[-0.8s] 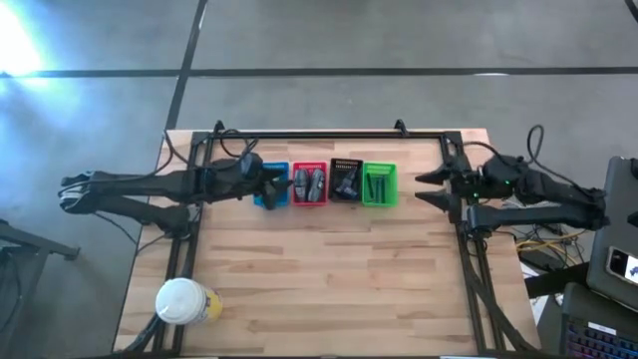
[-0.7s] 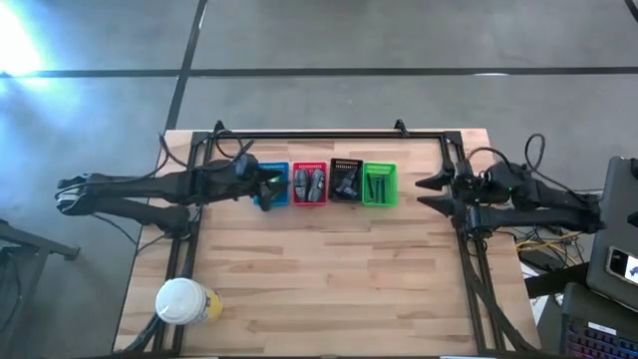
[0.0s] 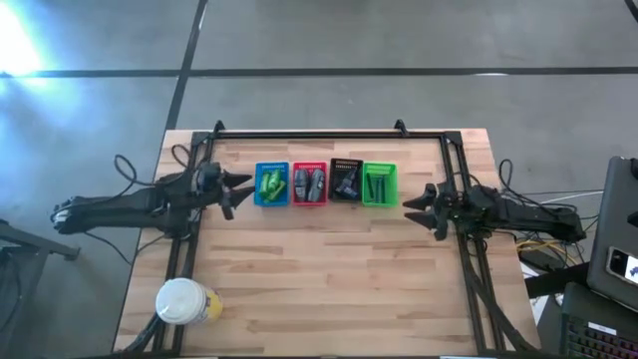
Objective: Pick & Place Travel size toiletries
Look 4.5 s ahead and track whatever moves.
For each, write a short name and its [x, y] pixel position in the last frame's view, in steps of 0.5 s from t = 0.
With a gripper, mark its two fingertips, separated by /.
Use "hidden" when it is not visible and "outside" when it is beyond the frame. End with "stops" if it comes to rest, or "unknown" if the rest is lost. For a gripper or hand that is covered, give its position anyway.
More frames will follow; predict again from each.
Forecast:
robot's left gripper: [250, 174]/[254, 184] [244, 180]/[247, 190] [248, 188]/[252, 195] [246, 185]/[249, 193] [248, 188]/[249, 195] [247, 187]/[250, 199] [250, 194]/[251, 208] stops

